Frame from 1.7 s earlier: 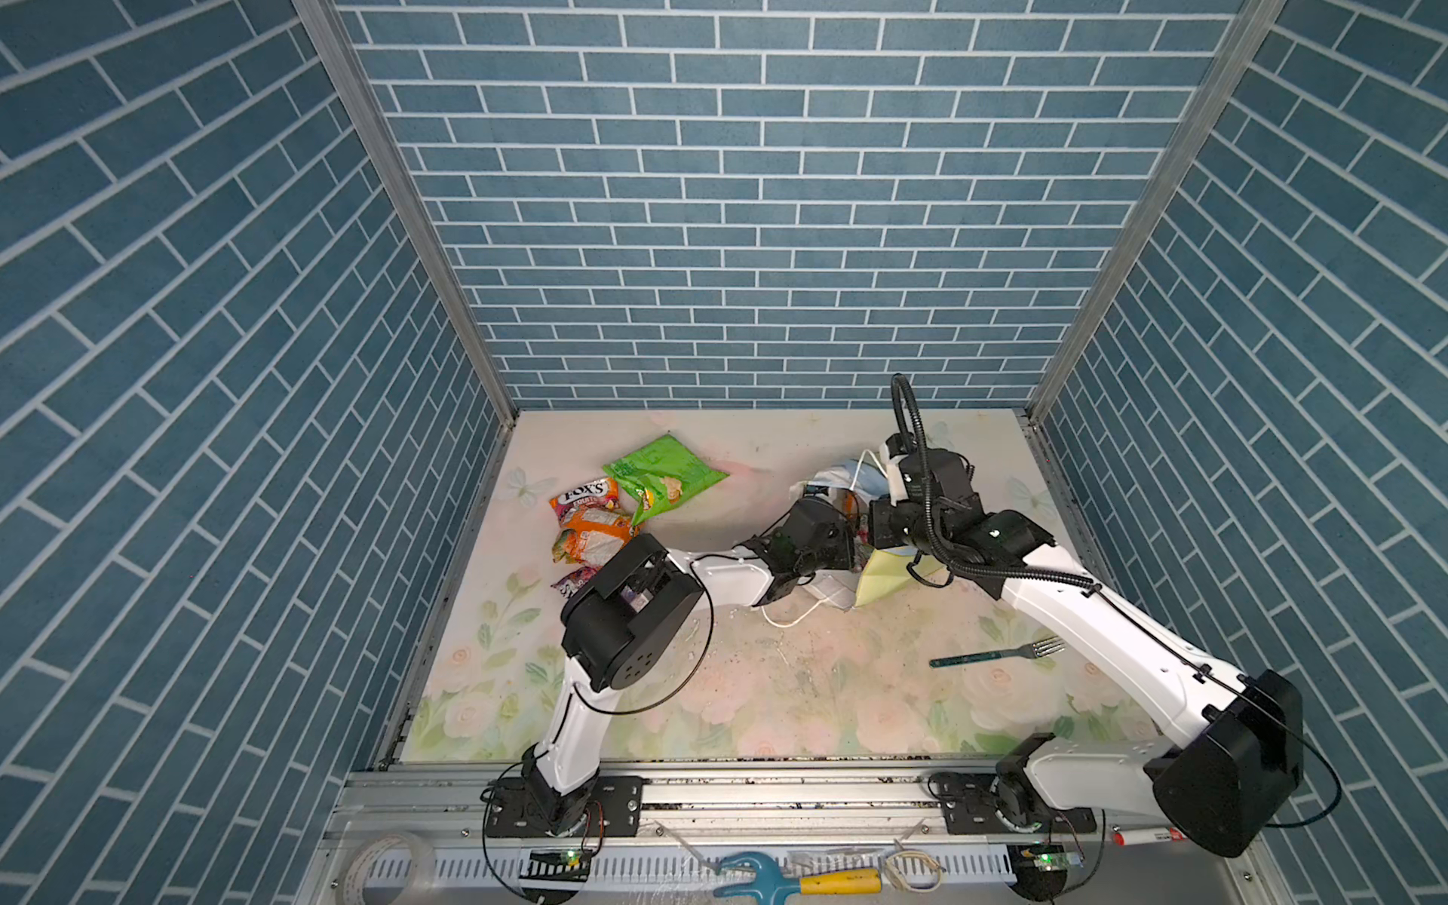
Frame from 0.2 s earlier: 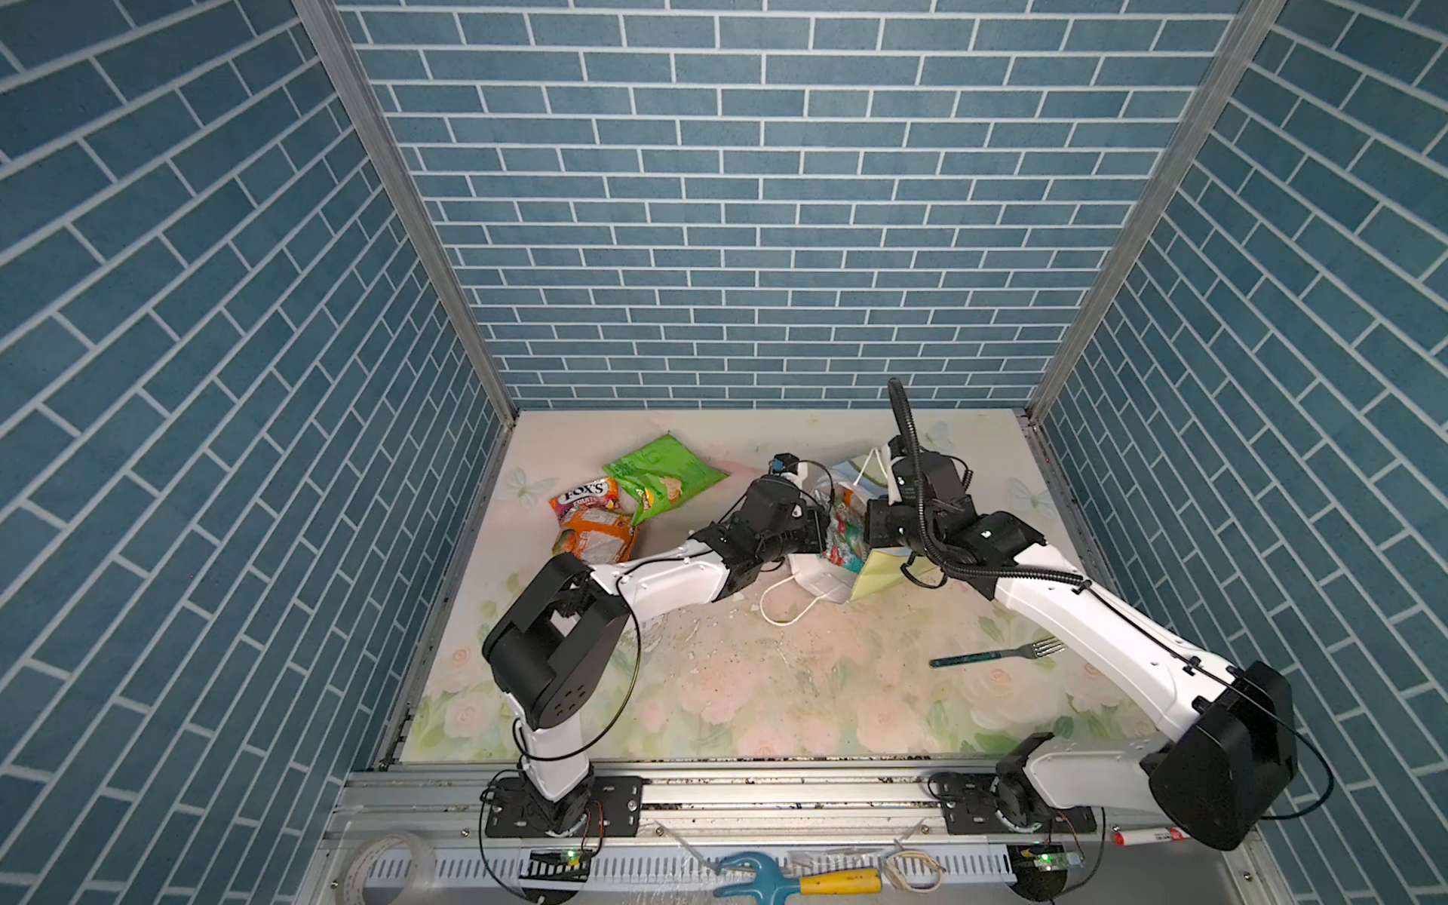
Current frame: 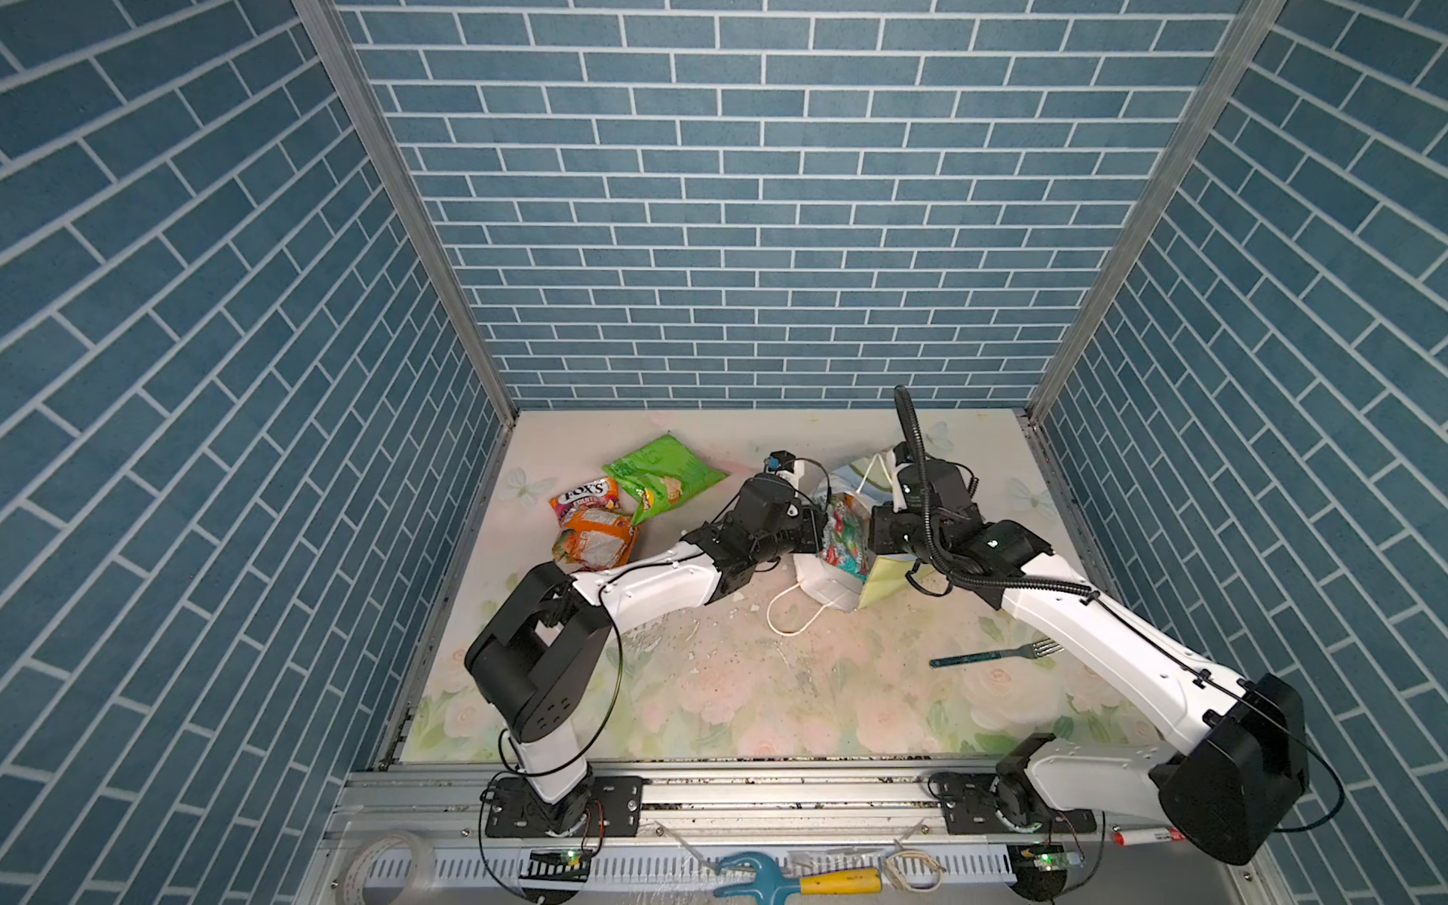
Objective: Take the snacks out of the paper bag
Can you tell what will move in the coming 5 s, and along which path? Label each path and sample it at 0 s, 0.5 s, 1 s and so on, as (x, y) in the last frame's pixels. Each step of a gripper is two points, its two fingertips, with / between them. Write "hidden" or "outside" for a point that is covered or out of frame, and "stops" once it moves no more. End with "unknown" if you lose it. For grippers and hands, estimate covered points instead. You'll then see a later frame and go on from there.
teal Fox's candy packet: (844, 534) (835, 537) (826, 540) (822, 541) (819, 533) (815, 530) (803, 525) (790, 520) (735, 514) stops
robot's left gripper: (825, 516)/(826, 516) (811, 519)/(812, 519) (806, 517)/(807, 517) (807, 519)/(808, 519) (804, 512)/(805, 512) (798, 512)/(799, 512) (786, 510)/(787, 510) (759, 500)/(760, 500) (738, 498)/(739, 498) stops
robot's right gripper: (877, 514)/(878, 514) (878, 514)/(879, 514) (881, 517)/(882, 517) (884, 522)/(886, 522) (892, 521)/(894, 521) (896, 521)/(897, 521) (903, 522)/(905, 522) (906, 518)/(908, 518) (908, 508)/(910, 508) (898, 504)/(900, 503) (906, 527)/(907, 526)

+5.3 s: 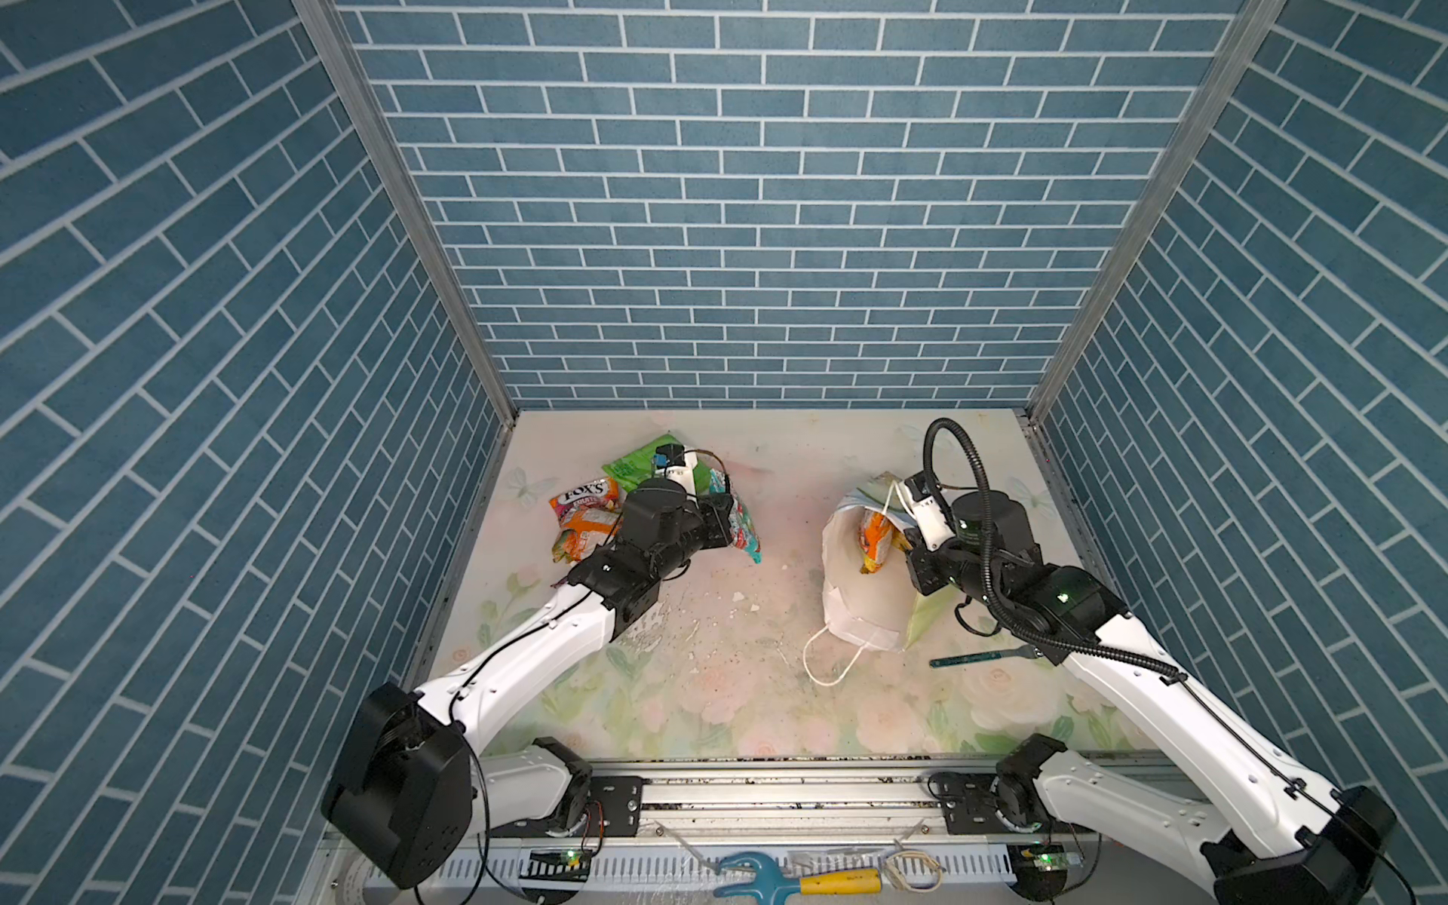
teal Fox's candy packet: (735, 518) (733, 516) (713, 516) (685, 518) stops
robot's left gripper: (730, 499)/(731, 499) (727, 497)/(728, 497) (707, 494)/(708, 493) (668, 497)/(668, 497) (669, 498)/(670, 497) (676, 492)/(677, 492) (680, 488)/(680, 488) (667, 488)/(692, 476) (657, 475)/(696, 458) (662, 477)/(704, 461) (678, 486)/(721, 473)

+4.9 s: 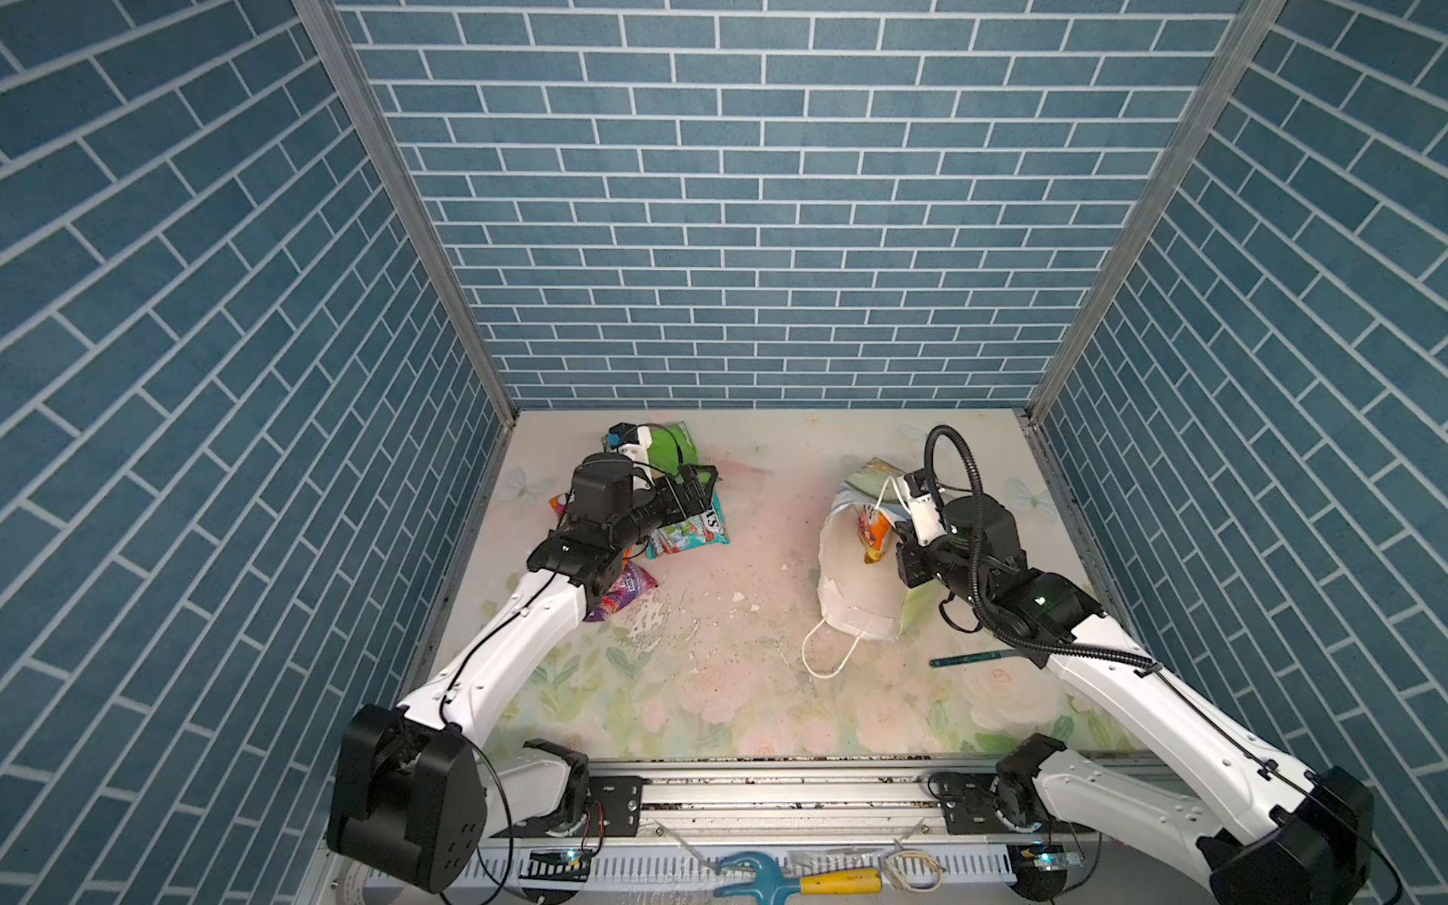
paper bag with white handles: (889, 548) (887, 546) (885, 542) (885, 536) (878, 525) stops
orange snack packet: (876, 532) (874, 530) (873, 526) (870, 522) (859, 512) (849, 505) (856, 509) stops
robot's left gripper: (674, 485)/(716, 472) (690, 490)/(733, 480) (719, 500)/(764, 496) (753, 512)/(794, 514) (784, 539)/(826, 547) (775, 532)/(819, 541) (810, 518)/(853, 526) (823, 512)/(864, 522) (831, 519)/(868, 531) (833, 535)/(867, 549) (836, 537)/(872, 552)
robot's right gripper: (898, 525)/(899, 525) (898, 522)/(900, 522) (897, 512)/(898, 512) (894, 502)/(895, 501) (883, 490)/(884, 490) (865, 478)/(867, 478) (875, 487)/(877, 487) stops

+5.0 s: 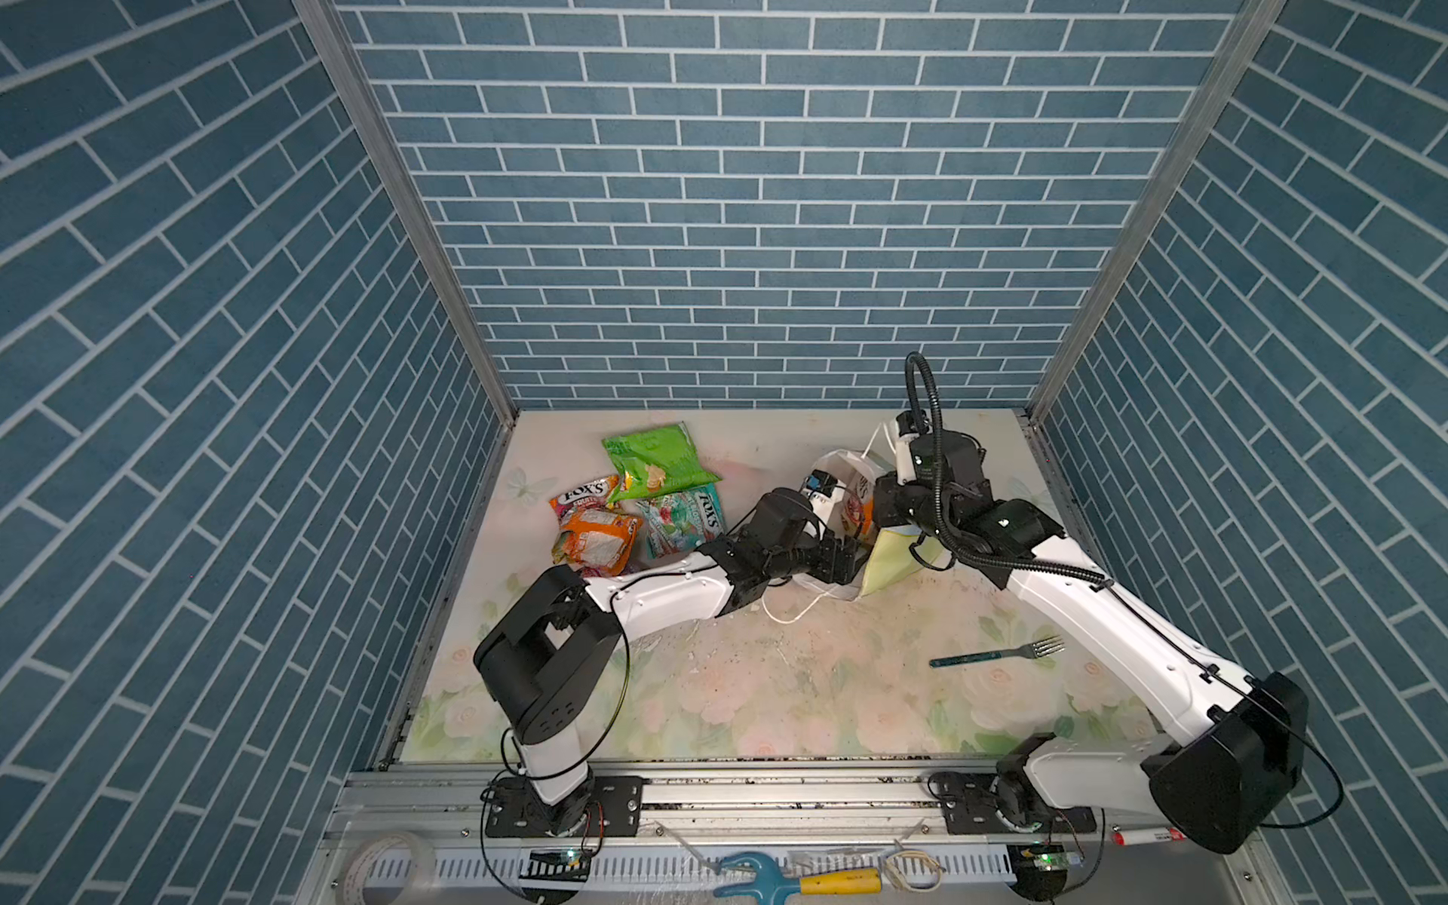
robot's left gripper: (836, 537)/(872, 552) (828, 529)/(868, 544) (830, 531)/(869, 547) (829, 522)/(868, 535) (831, 520)/(867, 527) (833, 520)/(870, 523) (840, 516)/(875, 514) (845, 516)/(880, 519) (847, 512)/(883, 516) (857, 514)/(861, 514) (849, 515)/(853, 516)

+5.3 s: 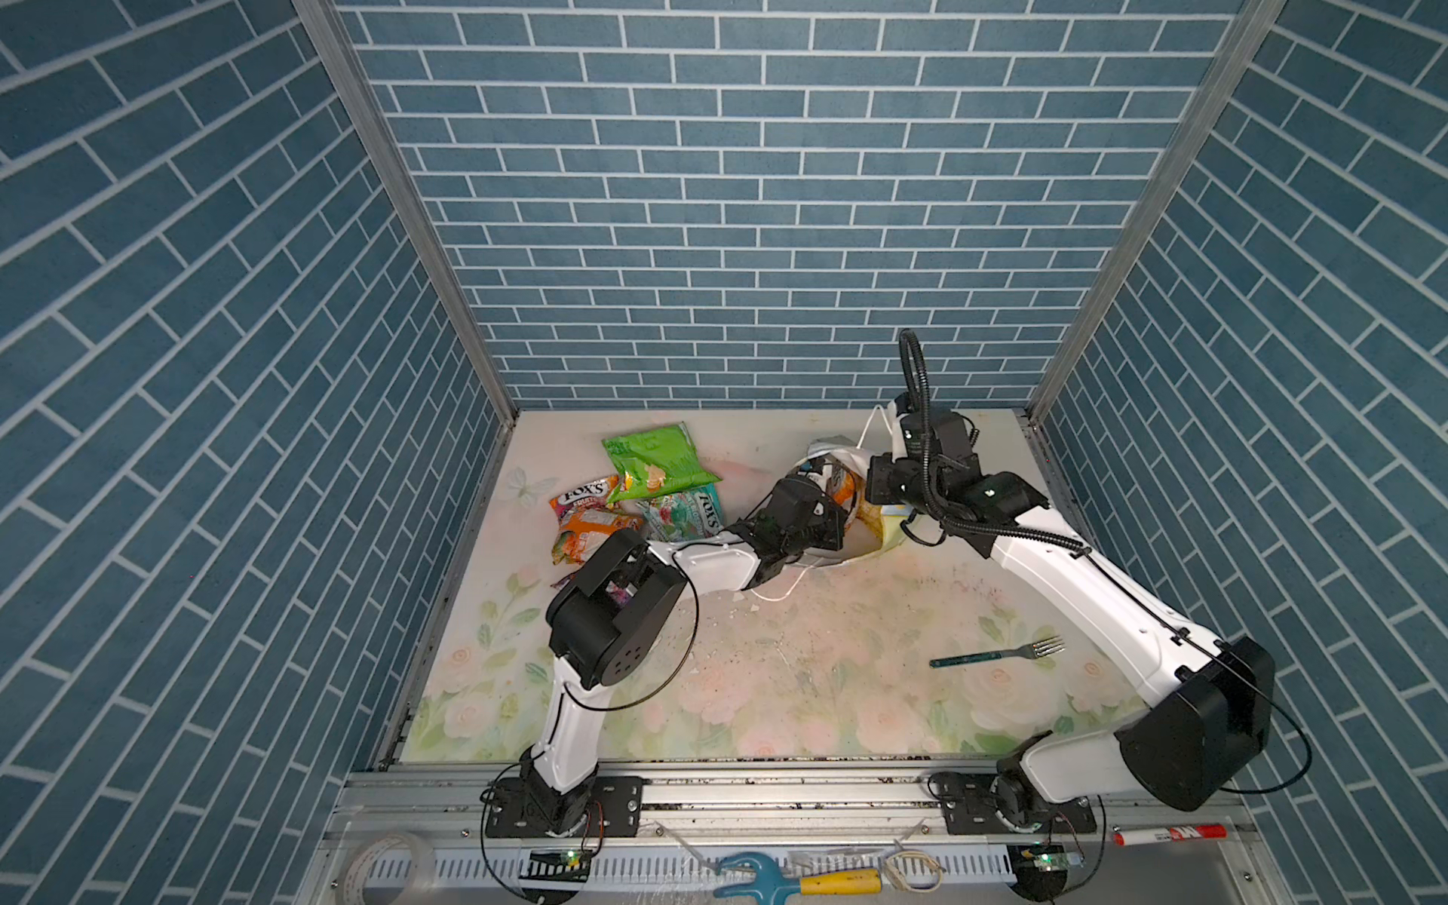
orange snack packet: (844, 491) (844, 490) (844, 487) (844, 484) (843, 481) (839, 480) (835, 480) (831, 480) (825, 479) (819, 475) (812, 468)
robot's left gripper: (842, 513)/(845, 513) (843, 510)/(846, 511) (850, 501)/(853, 502) (851, 503)/(855, 503) (842, 503)/(846, 504) (840, 500)/(843, 500) (832, 495)/(835, 495) (827, 496)/(830, 496) (820, 493)/(823, 493) (811, 488)/(814, 488) (803, 487)/(806, 487)

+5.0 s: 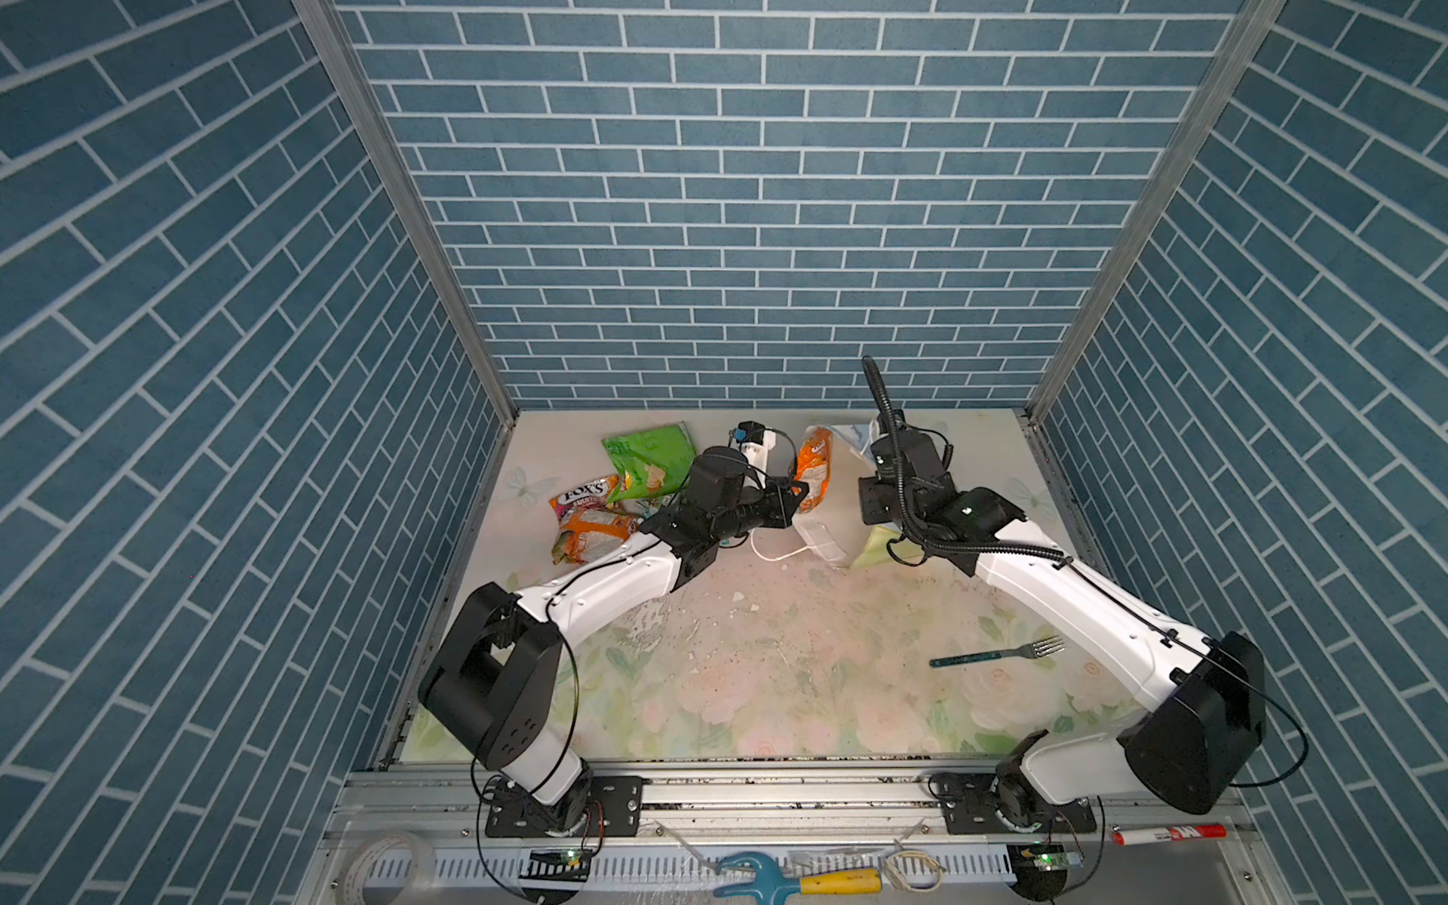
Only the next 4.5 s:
orange snack packet: (812, 468) (808, 464) (801, 462) (792, 457) (777, 453) (746, 452) (706, 466) (668, 489) (648, 502) (656, 501)
robot's left gripper: (803, 487)/(806, 487) (796, 484)/(800, 484) (789, 482)/(792, 482) (786, 483)/(789, 483) (769, 475)/(772, 474) (746, 474)/(749, 473) (699, 493)/(704, 492) (648, 531)/(653, 530) (648, 553)/(653, 551) (661, 544)/(665, 542)

